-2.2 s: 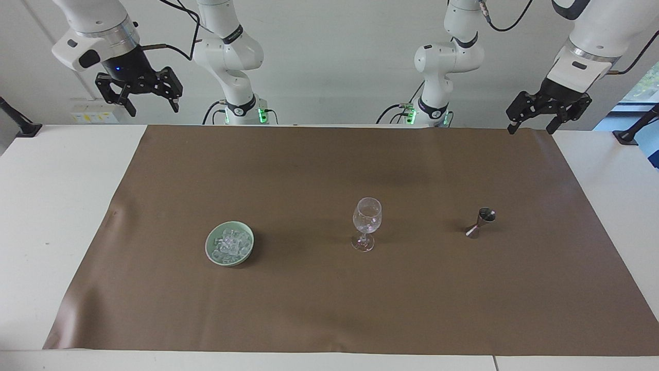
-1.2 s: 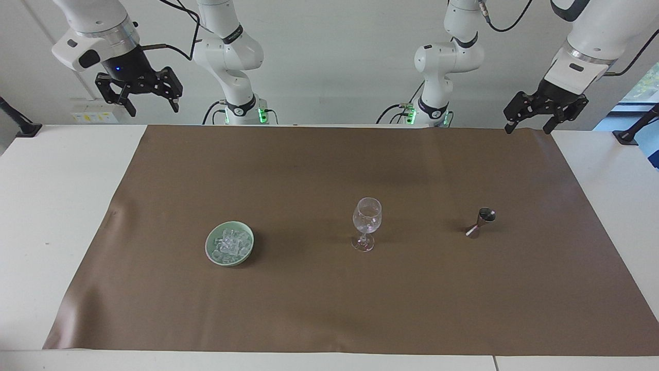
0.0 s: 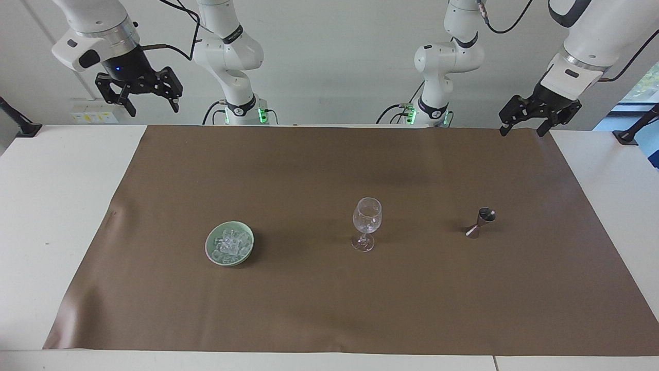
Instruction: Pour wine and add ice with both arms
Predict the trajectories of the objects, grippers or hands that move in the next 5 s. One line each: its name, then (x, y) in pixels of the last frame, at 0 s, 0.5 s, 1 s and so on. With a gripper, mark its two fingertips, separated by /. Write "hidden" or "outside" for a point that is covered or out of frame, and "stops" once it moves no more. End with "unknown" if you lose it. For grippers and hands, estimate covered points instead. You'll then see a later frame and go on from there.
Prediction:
robot's left gripper: (505, 133)/(539, 133) (509, 142)/(536, 138) (509, 158)/(526, 147) (506, 169)/(516, 153) (497, 176)/(501, 157) (500, 190)/(497, 169) (522, 202)/(509, 178) (519, 212)/(503, 187) (510, 223)/(494, 199) (504, 233)/(486, 209) (495, 237)/(477, 213)

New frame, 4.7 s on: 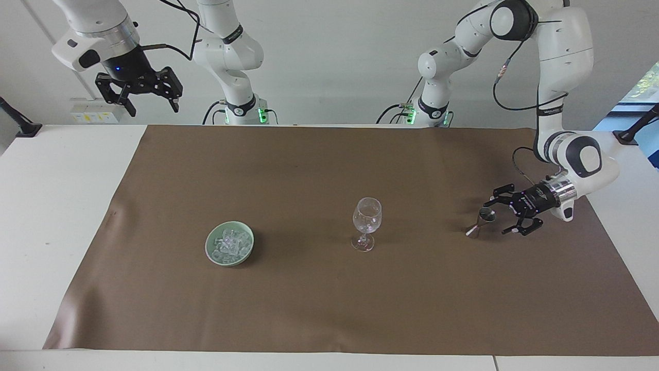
steel jigger: (480, 223) (480, 223) (480, 223) (480, 223) (481, 224) (481, 223) (478, 220) (470, 213) (449, 203) (428, 195) (408, 196)
robot's left gripper: (500, 235)/(482, 211) (492, 238)/(474, 214) (486, 236)/(473, 218) (483, 234)/(474, 221) (481, 231)/(476, 225) (481, 231)/(476, 225) (477, 228)/(473, 222) (466, 220)/(462, 213) (443, 210)/(440, 203) (426, 203)/(424, 196) (407, 206)/(404, 199)

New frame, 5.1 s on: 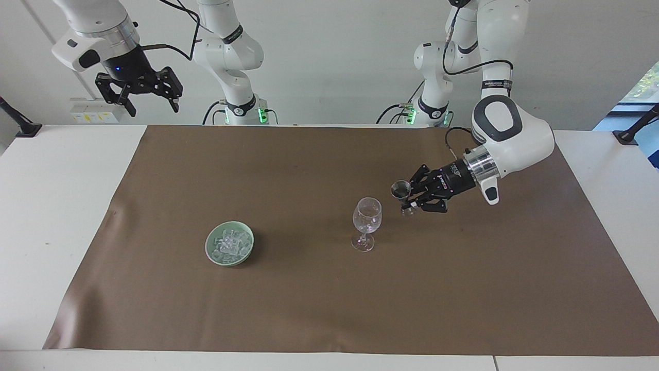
steel jigger: (404, 197) (399, 201) (396, 203) (393, 204) (394, 206) (394, 208) (395, 210) stops
robot's left gripper: (404, 207)/(401, 200) (398, 212)/(395, 206) (394, 214)/(391, 207) (392, 214)/(390, 208) (393, 216)/(391, 210) (394, 218)/(392, 213) (394, 219)/(393, 214) (395, 221)/(393, 216) stops

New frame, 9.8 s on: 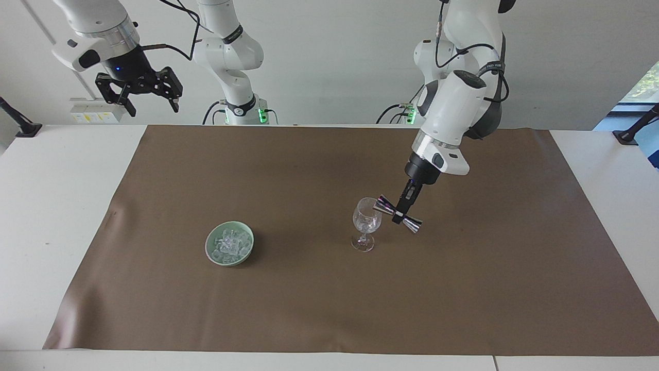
steel jigger: (397, 213) (394, 212) (395, 212) (396, 212) (396, 212) (395, 212) (394, 211) (395, 211) (396, 211) (402, 210) (413, 209)
robot's left gripper: (396, 222)/(397, 218) (393, 221)/(395, 217) (394, 221)/(396, 217) (395, 221)/(398, 218) (395, 221)/(398, 218) (393, 219)/(395, 216) (393, 219)/(396, 216) (394, 220)/(397, 217) (395, 220)/(398, 216) (401, 218)/(403, 215) (414, 216)/(414, 211)

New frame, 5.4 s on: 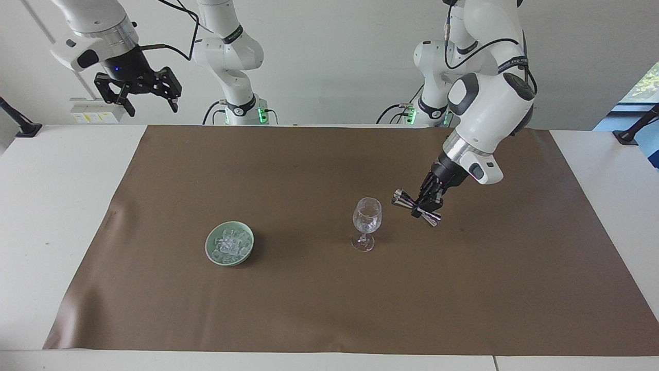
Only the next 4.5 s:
steel jigger: (416, 207) (433, 198) (449, 203) (466, 207) (473, 212) (481, 216) (487, 219) stops
robot's left gripper: (424, 212)/(423, 207) (433, 207)/(432, 201) (448, 213)/(446, 207) (464, 217)/(462, 211) (470, 222)/(468, 215) (479, 225)/(476, 219) stops
robot's right gripper: (134, 114)/(174, 110) (134, 114)/(174, 110) (134, 114)/(174, 111) (148, 146)/(187, 143) (184, 197)/(218, 195) (192, 216)/(225, 214) (208, 233)/(237, 236) (214, 231)/(242, 238) (210, 230)/(236, 242) (216, 236)/(237, 247)

